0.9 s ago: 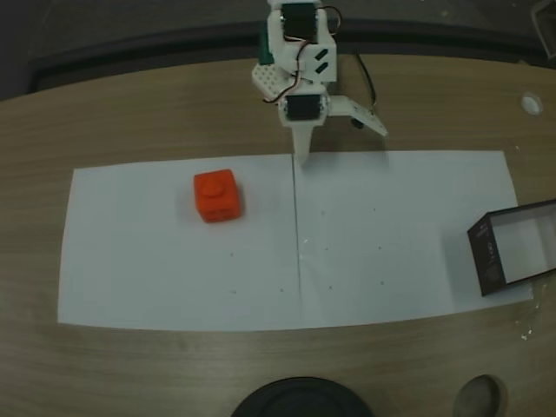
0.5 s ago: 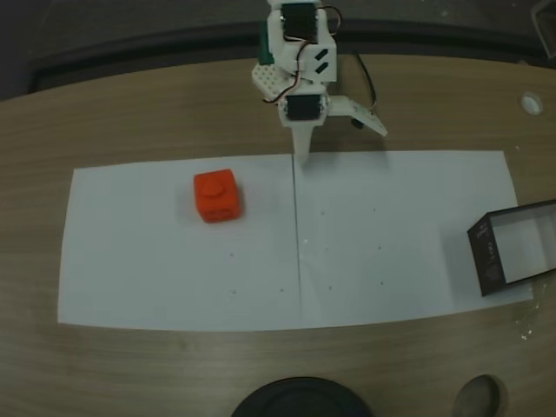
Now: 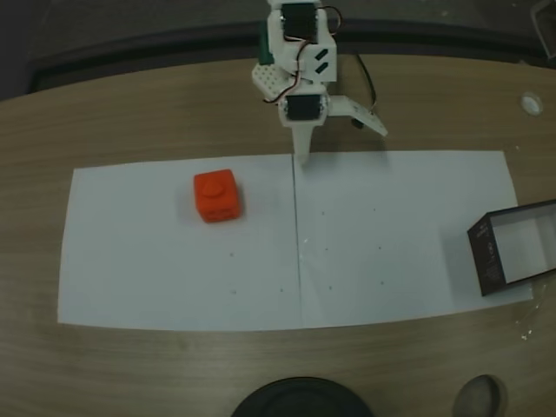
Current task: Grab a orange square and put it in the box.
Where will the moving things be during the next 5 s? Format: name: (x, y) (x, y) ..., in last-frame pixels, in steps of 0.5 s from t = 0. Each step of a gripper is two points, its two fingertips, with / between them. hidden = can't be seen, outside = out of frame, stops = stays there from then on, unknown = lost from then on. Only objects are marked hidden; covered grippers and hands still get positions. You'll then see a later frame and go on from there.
orange block: (216, 195) (216, 195) (211, 196) (205, 197) (199, 198) (206, 197) (389, 171) (498, 189) (549, 213) (554, 195) (551, 203)
gripper: (304, 178)/(304, 178) (211, 133)/(224, 146) (207, 181)/(237, 165) (213, 216)/(243, 187) (188, 213)/(220, 189) (183, 216)/(202, 202) (378, 216)/(372, 201) (537, 184)/(515, 183) outside outside outside

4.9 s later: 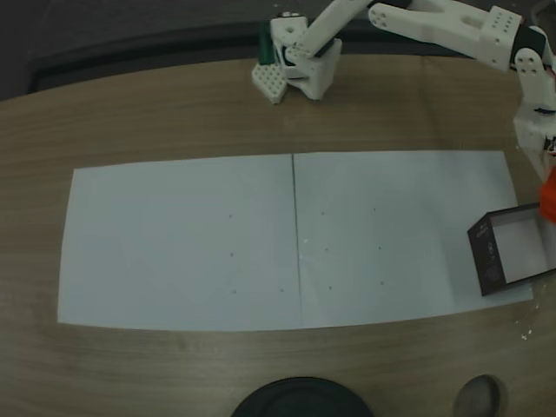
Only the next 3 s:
orange block: (553, 198) (547, 221) (542, 239) stops
gripper: outside outside (458, 164)/(457, 164) outside outside (312, 115)/(312, 118) (306, 177)/(306, 177)

